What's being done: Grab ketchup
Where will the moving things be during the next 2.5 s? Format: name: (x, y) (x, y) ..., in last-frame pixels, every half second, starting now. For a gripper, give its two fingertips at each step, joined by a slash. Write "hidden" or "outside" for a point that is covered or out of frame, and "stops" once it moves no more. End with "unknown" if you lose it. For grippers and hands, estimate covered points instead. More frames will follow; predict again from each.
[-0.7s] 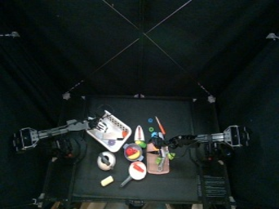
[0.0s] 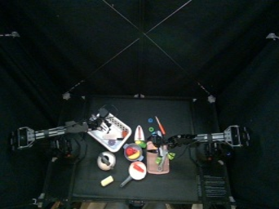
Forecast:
left gripper: (108, 133)/(111, 129) (114, 139)/(115, 135) (117, 144)/(117, 140) (115, 146)/(116, 142) stops
right gripper: (147, 140)/(147, 151) (143, 146)/(143, 158) (140, 154)/(139, 166) (137, 163)/(134, 175) stops

